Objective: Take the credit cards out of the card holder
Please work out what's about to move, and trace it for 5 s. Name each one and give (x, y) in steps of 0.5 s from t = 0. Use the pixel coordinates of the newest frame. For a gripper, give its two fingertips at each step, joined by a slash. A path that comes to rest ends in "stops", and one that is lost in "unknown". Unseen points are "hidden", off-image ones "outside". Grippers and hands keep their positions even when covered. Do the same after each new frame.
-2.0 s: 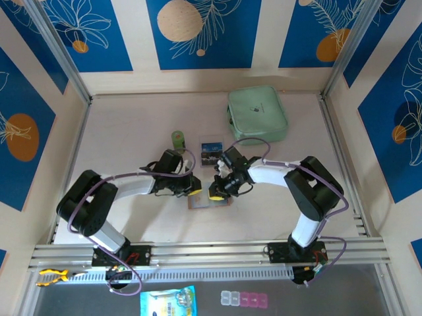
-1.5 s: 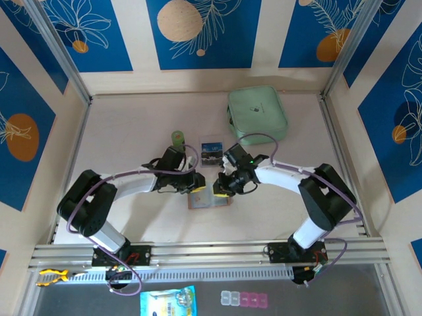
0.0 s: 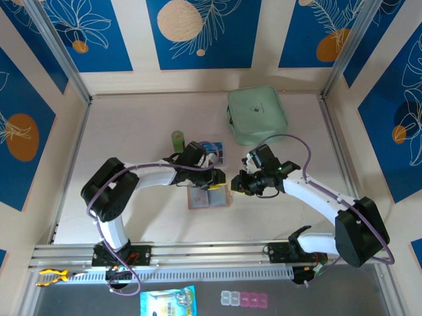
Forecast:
robot's left gripper: (221, 186)/(226, 183) (205, 186)/(210, 183) (197, 192)/(199, 192) (196, 196)/(196, 196) (194, 197)/(194, 197) (192, 197)/(192, 197) stops
robot's right gripper: (232, 189)/(235, 190) (219, 190)/(222, 191) (206, 190)/(212, 191) (202, 192)/(207, 193) (201, 193)/(207, 194) (202, 195)/(207, 196) (202, 194)/(206, 196) (201, 195)/(204, 196) (204, 195)/(208, 196) stops

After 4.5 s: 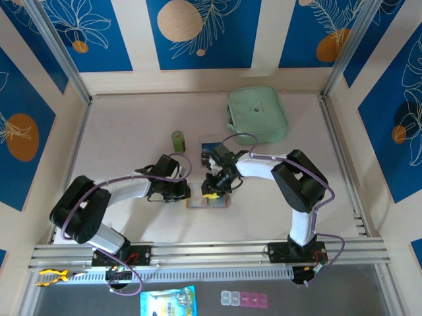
pale pink credit card: (198, 196) (198, 196) (198, 196) (199, 196) (200, 196) (202, 196) (204, 196) (206, 196) stops

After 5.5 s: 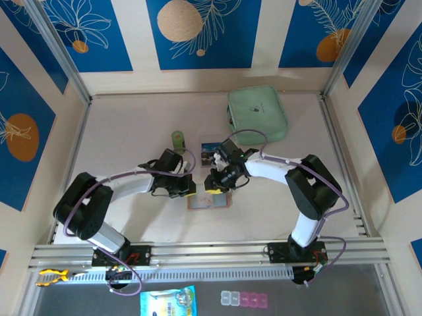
pale pink credit card: (206, 196) (206, 196) (206, 196) (207, 195) (211, 193) (216, 185) (218, 166) (216, 146) (216, 134) (214, 136) (213, 138)
robot's left gripper: (195, 192)/(195, 192) (198, 196)/(198, 196) (197, 197)/(197, 197) (197, 197)/(197, 197) (197, 197)/(197, 197) (197, 196)/(197, 196) (195, 191)/(196, 191) (186, 191)/(186, 191) (178, 193)/(179, 192) stops
robot's right gripper: (207, 190)/(211, 191) (210, 192)/(214, 193) (209, 194)/(214, 195) (208, 194)/(211, 195) (212, 192)/(213, 193) (220, 184)/(221, 185) (223, 165)/(223, 164) (221, 144)/(221, 144) (219, 130)/(219, 130) (219, 136)/(219, 134) (216, 131)/(216, 127)

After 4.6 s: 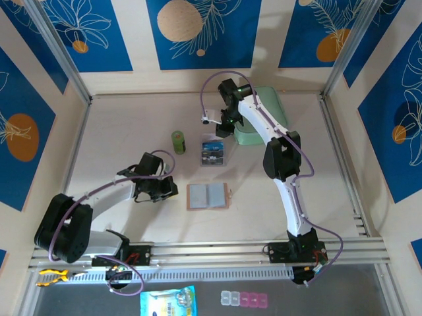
robot's left gripper: (176, 193)/(176, 193) (175, 195)/(176, 194) (175, 196)/(176, 195) (177, 194)/(177, 194) (177, 195)/(178, 194) (179, 193)/(180, 193) (189, 195)/(189, 195) (189, 198)/(189, 198) stops
robot's right gripper: (219, 136)/(219, 133) (214, 132)/(215, 128) (213, 135)/(214, 130) (215, 128)/(217, 123) (220, 133)/(222, 127) (218, 127)/(221, 122) (214, 141)/(217, 139) (202, 178)/(206, 178) (198, 191)/(204, 192) (196, 196)/(202, 198) (201, 197)/(206, 198)

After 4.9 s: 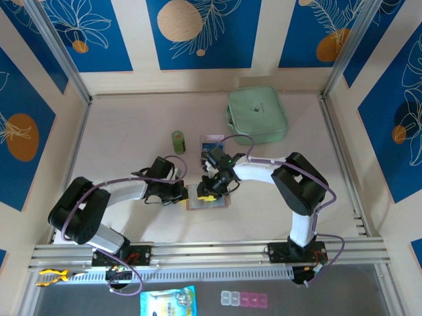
robot's left gripper: (188, 199)/(188, 199) (186, 198)/(187, 197) (192, 197)/(196, 195) (194, 196)/(198, 194) (197, 195)/(199, 193) (199, 193)/(202, 191) (200, 192)/(203, 191) (199, 193)/(203, 190) (200, 194)/(205, 191) (204, 194)/(208, 191) (208, 191)/(212, 188)
robot's right gripper: (200, 197)/(206, 198) (202, 196)/(207, 198) (202, 196)/(207, 198) (202, 196)/(206, 198) (204, 193)/(209, 195) (212, 192)/(217, 194) (208, 191)/(212, 192) (213, 192)/(216, 192) (213, 192)/(215, 193) (212, 191)/(215, 193) (220, 182)/(225, 183)

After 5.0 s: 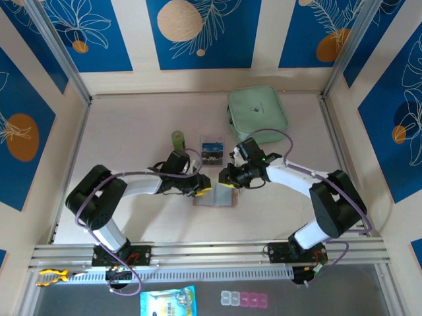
robot's left gripper: (208, 191)/(212, 188) (221, 189)/(227, 186) (220, 191)/(227, 187) (216, 191)/(221, 188) (207, 192)/(212, 189) (202, 193)/(207, 191) (200, 193)/(205, 190) (201, 193)/(205, 190) (213, 196)/(213, 196) stops
robot's right gripper: (220, 182)/(224, 183) (232, 185)/(238, 188) (230, 186)/(237, 189) (225, 191)/(232, 194) (220, 191)/(224, 193) (215, 194)/(218, 195) (213, 195)/(217, 196) (214, 194)/(214, 195) (215, 195)/(216, 196) (215, 195)/(218, 196) (222, 196)/(225, 197)

